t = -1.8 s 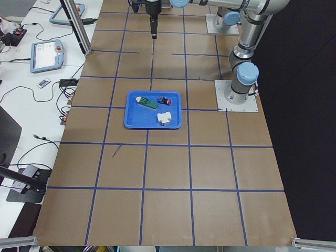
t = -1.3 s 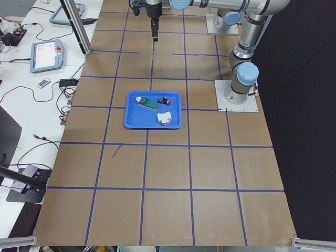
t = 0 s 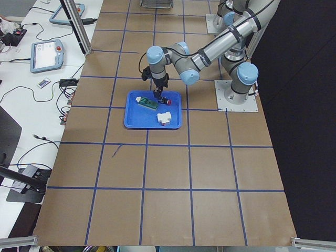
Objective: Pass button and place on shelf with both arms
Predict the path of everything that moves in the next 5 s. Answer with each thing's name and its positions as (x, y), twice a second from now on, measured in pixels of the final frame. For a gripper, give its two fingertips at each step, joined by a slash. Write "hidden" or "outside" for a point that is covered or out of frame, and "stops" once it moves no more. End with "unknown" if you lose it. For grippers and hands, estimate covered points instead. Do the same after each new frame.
red and black push button: (165, 101) (165, 101) (165, 101) (163, 94) (158, 79) (153, 64) (162, 39) (171, 14) (172, 6) stops
robot's left gripper: (161, 99)/(167, 88) (164, 106)/(170, 95) (165, 107)/(170, 96) (166, 105)/(169, 100) (163, 102)/(165, 98) (154, 71)/(157, 68) (163, 32)/(167, 30) (171, 15)/(175, 12) (173, 11)/(177, 9) (168, 11)/(173, 9) (169, 10)/(174, 9)

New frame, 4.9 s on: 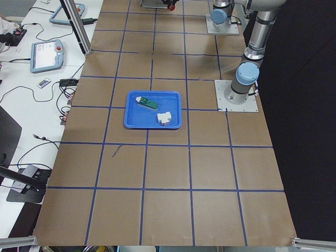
robot's left gripper: (169, 10)/(173, 9) (170, 9)/(175, 8) (170, 8)/(175, 7) (170, 8)/(175, 7) (170, 8)/(175, 7) (169, 9)/(177, 7) (167, 9)/(180, 5) (160, 21)/(171, 13) (158, 37)/(166, 27) (156, 43)/(160, 33) (157, 42)/(158, 31)
robot's right gripper: outside outside/(163, 4) outside/(168, 7) outside/(171, 6) outside/(174, 4) outside/(174, 3) outside/(170, 2) outside/(165, 0) outside outside outside

